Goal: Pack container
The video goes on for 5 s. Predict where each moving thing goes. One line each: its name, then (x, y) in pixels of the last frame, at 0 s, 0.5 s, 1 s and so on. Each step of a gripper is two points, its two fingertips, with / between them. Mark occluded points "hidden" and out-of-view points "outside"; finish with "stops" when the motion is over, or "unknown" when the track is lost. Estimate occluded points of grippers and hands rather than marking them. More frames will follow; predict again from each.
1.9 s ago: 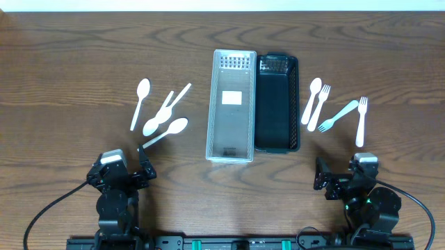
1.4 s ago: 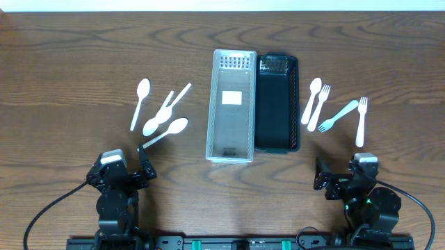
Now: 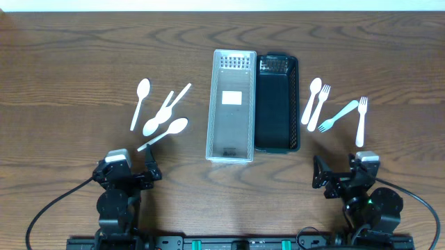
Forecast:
white plastic fork: (362, 122) (362, 122) (362, 122) (362, 122) (362, 122) (340, 73) (269, 92) (270, 105) stops
light teal plastic fork: (338, 116) (338, 116) (338, 116) (338, 116) (338, 116) (338, 116) (338, 116) (338, 116) (338, 116) (340, 117) (314, 107)
robot's left gripper: (111, 152)/(147, 146) (112, 142)/(150, 136) (118, 114)/(154, 109) (125, 123)/(159, 118) stops
robot's right gripper: (316, 156)/(347, 156) (333, 120)/(365, 129) (341, 95)/(371, 103) (354, 113)/(373, 121) (360, 120)/(363, 121) (352, 76)/(354, 77) (269, 89)/(270, 89) (301, 75)/(321, 80) (338, 105)/(354, 117) (335, 114)/(344, 121) (338, 106)/(339, 107)

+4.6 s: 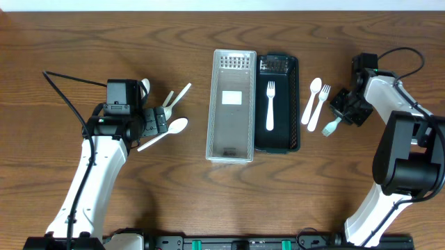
light teal plastic fork: (340, 117) (307, 105) (274, 92) (272, 111) stops
white plastic fork: (319, 108) (319, 108) (319, 108) (319, 108) (319, 108) (320, 108) (305, 91) (285, 70) (277, 87) (270, 114) (268, 124)
robot's right gripper: (337, 116)/(341, 120) (332, 90)/(332, 90) (273, 93)/(274, 93) (290, 69)/(313, 72) (318, 93)/(338, 99) (314, 107)/(328, 112) (325, 114)/(325, 114) (294, 58)/(294, 58) (265, 85)/(281, 86) (322, 70)/(336, 77) (310, 92)/(321, 97)

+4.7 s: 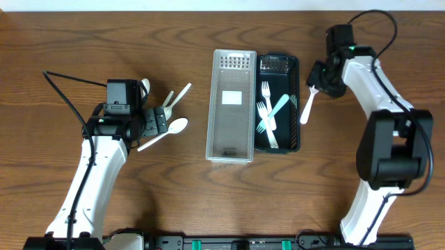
white plastic spoon: (310, 100) (313, 95) (316, 90) (294, 87) (280, 99) (281, 107) stops
white plastic spoon: (165, 133) (165, 133) (165, 133) (165, 133) (165, 133) (165, 133) (165, 134) (167, 135) (178, 125) (214, 105) (228, 121)
robot's left gripper: (126, 123)/(160, 118) (126, 123)/(160, 118) (126, 123)/(160, 118) (126, 123)/(160, 118) (138, 126)/(170, 121) (135, 114)/(168, 117) (162, 132)/(177, 143) (167, 139)/(169, 141) (174, 120)/(174, 120) (224, 103)/(226, 103) (193, 106)/(214, 110)
robot's right gripper: (312, 83)/(326, 90) (310, 97)/(320, 102) (317, 106)/(318, 106) (295, 47)/(297, 47) (264, 87)/(281, 88) (345, 59)/(371, 71) (363, 66)/(389, 80) stops

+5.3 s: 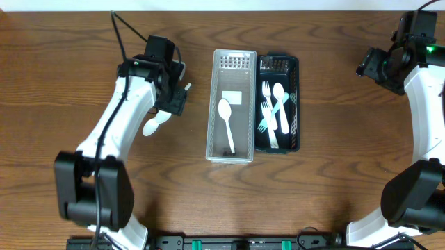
white plastic spoon: (172, 105) (172, 105) (179, 112) (181, 83) (232, 91) (229, 124) (231, 125) (231, 125) (231, 125) (230, 127) (229, 128)
white plastic spoon: (158, 115) (158, 115) (158, 115) (158, 115) hidden hidden (158, 115) (163, 113) (182, 99) (237, 96) (244, 110)
robot's left gripper: (160, 99)/(180, 106) (167, 103)/(184, 113) (178, 112)/(181, 114) (180, 89)/(181, 89) (236, 91)/(237, 92) (191, 82)/(214, 89) (150, 105)/(166, 110) (155, 116)/(164, 120) (170, 115)/(171, 115) (238, 96)/(241, 98) (180, 80)/(209, 91)

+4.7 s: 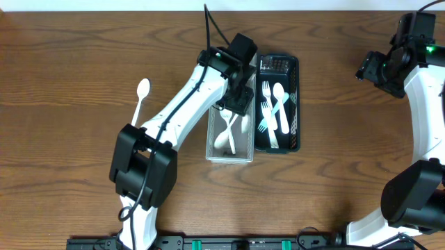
white plastic spoon: (247, 110) (243, 110) (241, 110) (241, 110) (241, 110) (240, 110) (236, 110) stops
white plastic spoon: (140, 103) (140, 103) (140, 103) (152, 97) (182, 84) (224, 102) (242, 118) stops
robot's left gripper: (227, 102)/(245, 109) (140, 72)/(171, 81) (126, 95)/(150, 98) (139, 103)/(149, 105) (158, 102)/(158, 102) (235, 89)/(235, 89) (224, 92)/(239, 96) (142, 96)/(163, 99) (5, 207)/(71, 198) outside/(48, 239) outside/(49, 239)
robot's right gripper: (362, 72)/(386, 85) (362, 72)/(386, 85) (361, 73)/(386, 85) (361, 74)/(386, 87) (361, 74)/(386, 86) (361, 74)/(386, 86) (353, 69)/(378, 81) (313, 52)/(341, 53) (357, 86)/(412, 81) (358, 118)/(410, 114) (358, 118)/(410, 114)

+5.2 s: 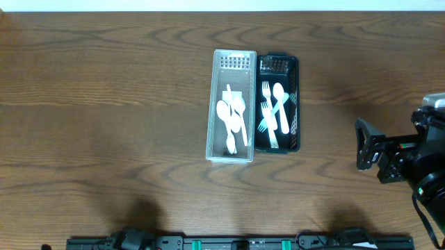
robot's left gripper: outside/(49, 239) (7, 202)/(68, 185) (72, 155)/(114, 137) (88, 175)/(120, 155) (96, 179)/(126, 160) stops
robot's right gripper: (358, 118)/(410, 114) (357, 118)/(410, 114) (357, 118)/(410, 115) (357, 118)/(410, 114) (357, 118)/(410, 115) (357, 118)/(410, 115) (357, 118)/(410, 115) (355, 130)/(403, 132) (327, 155)/(365, 157) (323, 159)/(359, 162) (326, 158)/(362, 162)

